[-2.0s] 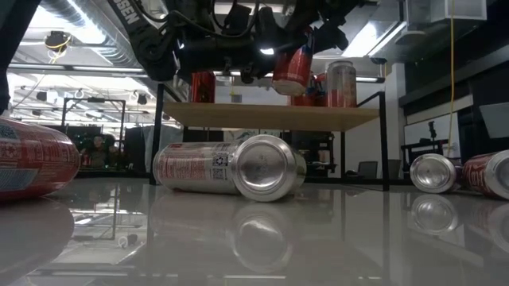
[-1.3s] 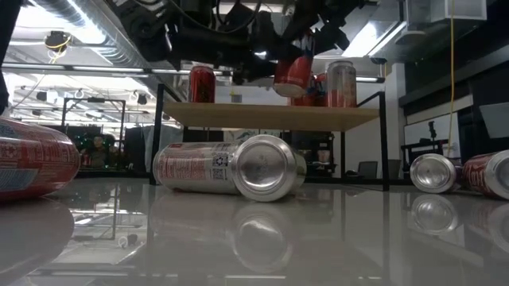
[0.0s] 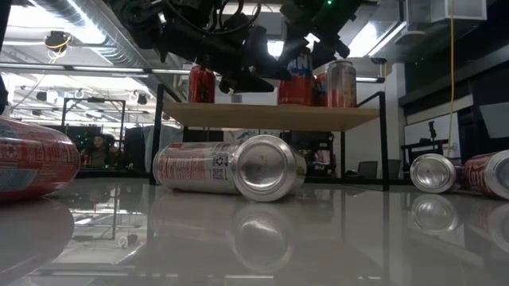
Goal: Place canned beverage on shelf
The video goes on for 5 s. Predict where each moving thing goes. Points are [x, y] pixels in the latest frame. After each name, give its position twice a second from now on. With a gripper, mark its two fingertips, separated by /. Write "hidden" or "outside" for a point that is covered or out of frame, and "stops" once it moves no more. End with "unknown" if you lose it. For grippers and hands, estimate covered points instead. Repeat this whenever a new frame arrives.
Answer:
robot's left gripper: [274, 88]/[289, 77] [274, 86]/[289, 75] [274, 87]/[290, 75] [274, 87]/[290, 75] [271, 88]/[288, 77] [266, 89]/[281, 82] [268, 79]/[282, 70] [267, 80]/[281, 71] [267, 82]/[282, 74] [277, 89]/[291, 82] [285, 84]/[288, 82]
robot's right gripper: [280, 67]/[299, 75] [279, 67]/[299, 76] [278, 66]/[301, 77] [279, 65]/[302, 75] [284, 47]/[306, 60] [293, 18]/[311, 39] stops

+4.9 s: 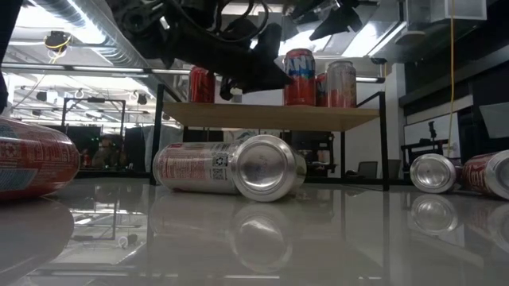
red and blue Fanta can: [300, 79] [301, 79] [310, 83] stops
robot's left gripper: [285, 84]/[290, 81] [290, 78]/[290, 78] [299, 79]/[299, 78] [301, 81]/[301, 81] [305, 64]/[305, 64] [251, 19]/[251, 18] outside [147, 6]/[147, 5] [154, 18]/outside [156, 23]/outside outside
robot's right gripper: [292, 19]/[309, 39] [292, 19]/[309, 40] [292, 19]/[309, 40] [292, 19]/[309, 40] [293, 21]/[310, 41] [302, 17]/[314, 42] outside/[317, 14] outside/[316, 15] outside/[316, 15] outside/[315, 16] outside/[309, 26]

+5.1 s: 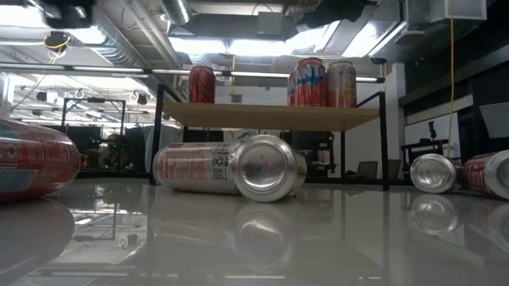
red soda can: [22, 160] [22, 160] [22, 160] [22, 160] [22, 160] [22, 160] [24, 160] [35, 160] [45, 160] [44, 159] [37, 159]

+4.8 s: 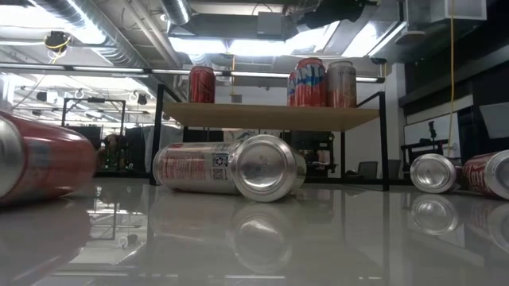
red and blue Fanta can: hidden hidden hidden hidden hidden [43, 44] [128, 52] [213, 60] [225, 69] [227, 75] [230, 78]
red soda can: [36, 159] [40, 159] [37, 159] [37, 159] [35, 159] [25, 159] [15, 158] [4, 157] hidden hidden hidden
robot's left gripper: outside outside outside outside outside [76, 19]/outside [208, 23]/outside [225, 57]/[229, 44] [216, 73]/[220, 62] [222, 72]/[227, 61] [227, 72]/[233, 62]

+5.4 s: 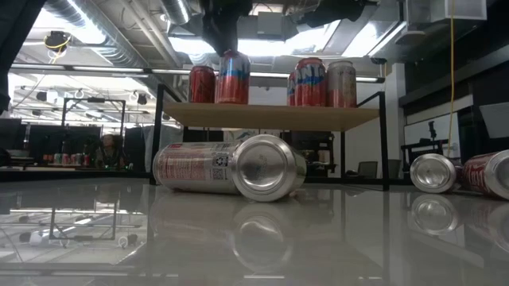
red and blue Fanta can: [233, 79] [233, 79] [233, 79] [233, 79] [242, 81] [263, 84] [275, 86] stops
robot's left gripper: [229, 61]/[236, 53] [215, 37]/[222, 26] [197, 37]/[199, 32] [206, 82]/[206, 82] [226, 77]/[226, 77] [252, 97]/[252, 97] [261, 96]/[261, 96] [268, 91]/[268, 91] [286, 85]/[286, 85] [281, 89]/[281, 89] [277, 91]/[277, 91]

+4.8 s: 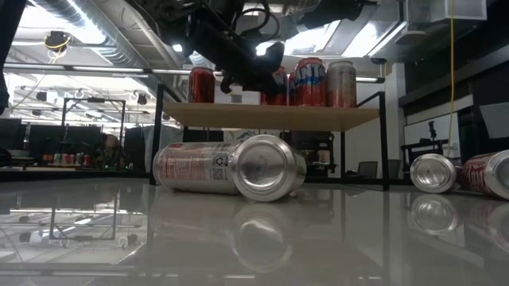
robot's left gripper: [279, 90]/[279, 90] [275, 93]/[275, 93] [280, 82]/[280, 82] [261, 42]/[261, 42] [217, 13]/[217, 13] [204, 26]/[204, 26] [205, 24]/[205, 24] [205, 26]/[205, 21] [203, 31]/[205, 10] [193, 28]/outside [97, 42]/outside

